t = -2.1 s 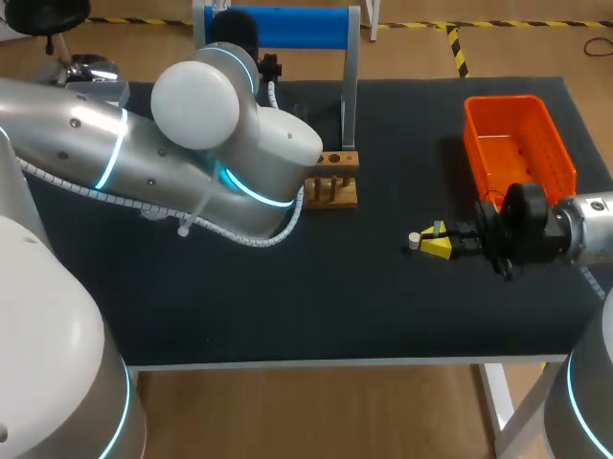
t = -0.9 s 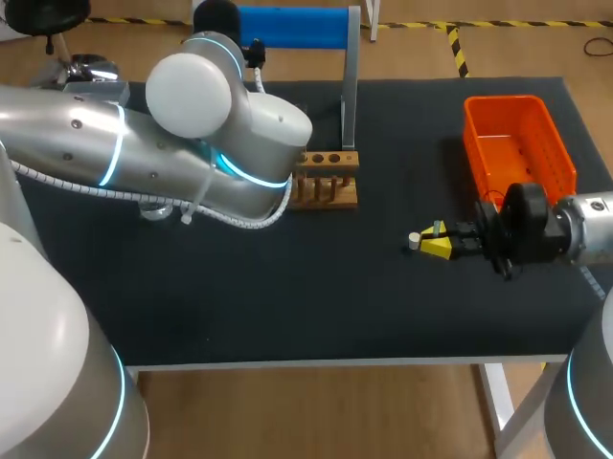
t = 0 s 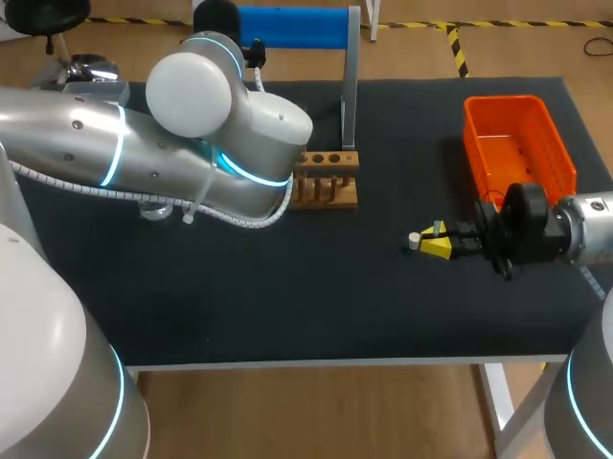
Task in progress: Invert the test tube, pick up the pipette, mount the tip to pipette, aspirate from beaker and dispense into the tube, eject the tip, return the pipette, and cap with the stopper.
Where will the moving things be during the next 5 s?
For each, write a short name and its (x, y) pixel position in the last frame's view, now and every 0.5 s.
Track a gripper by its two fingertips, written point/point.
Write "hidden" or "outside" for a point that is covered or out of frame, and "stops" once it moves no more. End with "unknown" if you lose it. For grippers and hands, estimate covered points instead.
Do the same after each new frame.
robot's left gripper: (206, 40)/(252, 42) (204, 35)/(250, 36) (203, 31)/(243, 32) (213, 30)/(236, 30) (213, 28)/(234, 27) (216, 29)/(233, 28) (215, 28)/(232, 27) (214, 28)/(231, 27) (216, 27)/(228, 27) (215, 12)/(227, 12) outside

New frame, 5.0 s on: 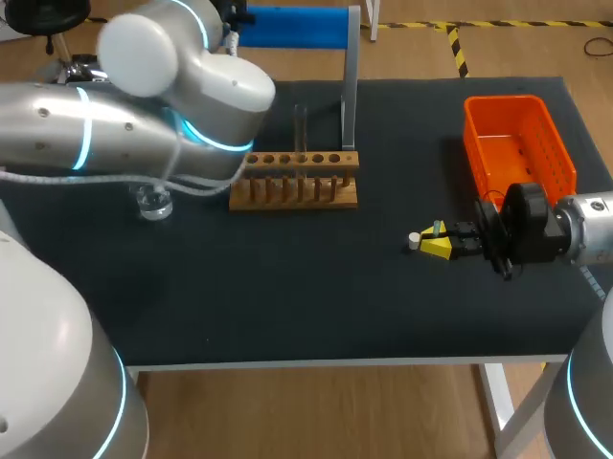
white and blue pipette: hidden hidden (228, 8) (229, 23) (249, 40) (273, 51) (290, 64) (298, 73) stops
robot's left gripper: outside outside outside (237, 1)/(242, 7) (256, 18)/(259, 26) (284, 29)/(285, 38) (304, 40)/(305, 49) (312, 51)/(312, 61) stops

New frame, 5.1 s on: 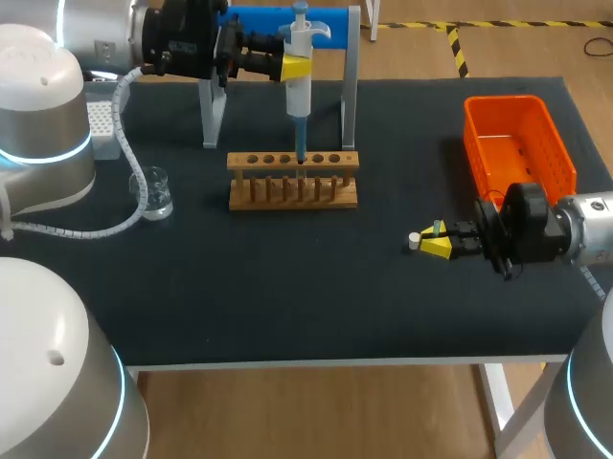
translucent blue pipette tip: (435, 235) (408, 217) (369, 195) (336, 185) (319, 184) (307, 183) (301, 182) (298, 184) (298, 183) stops
robot's right gripper: (417, 243)/(416, 240) (395, 227)/(394, 224) (351, 198)/(350, 195) (319, 191)/(319, 189) (304, 191)/(303, 188) (292, 189)/(292, 186) (286, 189)/(285, 186) (282, 190)/(282, 187) (284, 190)/(283, 188) (285, 191)/(284, 188) (286, 186)/(286, 183)

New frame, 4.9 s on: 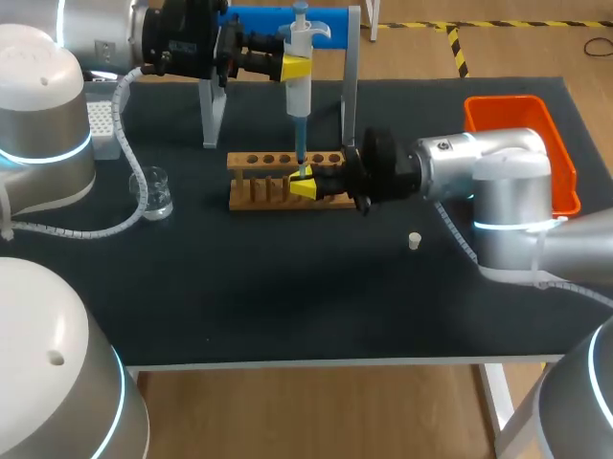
translucent blue pipette tip: (303, 182) (301, 179) (300, 178) (298, 176) (296, 175) (294, 175) (292, 175) (293, 176) (294, 177) stops

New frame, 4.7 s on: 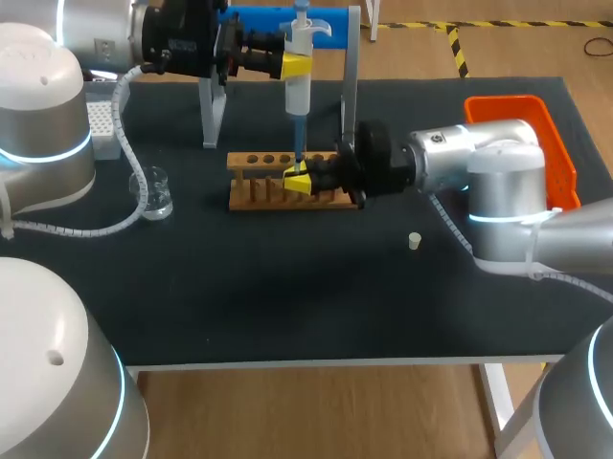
white and blue pipette: (299, 74) (299, 74) (300, 74) (300, 70) (301, 67) (300, 69) (299, 74) (299, 75) (299, 75) (294, 73) (258, 68)
translucent blue pipette tip: (297, 178) (299, 178) (302, 178) (302, 175) (303, 172) (302, 174) (301, 178) (301, 179) (301, 179) (296, 177) (266, 167)
robot's left gripper: (313, 51)/(312, 61) (313, 50)/(312, 60) (313, 51)/(312, 61) (313, 52)/(312, 62) (313, 48)/(312, 58) (313, 42)/(313, 51) (312, 52)/(312, 62) (312, 52)/(312, 61) (312, 52)/(312, 61) (312, 52)/(312, 62) (269, 45)/(270, 55)
robot's right gripper: (281, 182)/(280, 180) (284, 182)/(283, 180) (285, 183)/(285, 180) (288, 183)/(287, 181) (287, 177)/(286, 175) (289, 169)/(288, 166) (301, 203)/(290, 173) (347, 231)/(335, 191) (365, 239)/(354, 198) stops

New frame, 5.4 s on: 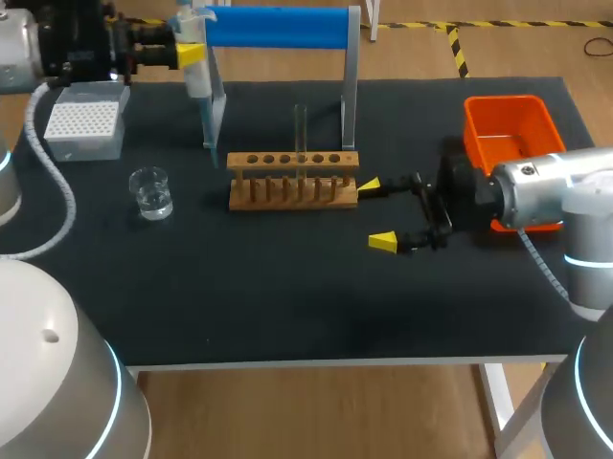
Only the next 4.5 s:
white and blue pipette: (196, 63) (144, 59) (126, 65) (122, 67) stops
translucent blue pipette tip: (215, 157) (167, 151) (151, 155) stops
robot's left gripper: (201, 37)/(204, 46) (146, 32)/(149, 41) (127, 40)/(131, 48) stops
robot's right gripper: (365, 239)/(354, 198) (365, 239)/(354, 198) (365, 239)/(354, 198) (365, 239)/(354, 198) (365, 239)/(354, 198) (338, 238)/(331, 198) (287, 219)/(290, 182) (245, 217)/(253, 180) (215, 226)/(227, 191) (194, 225)/(207, 189)

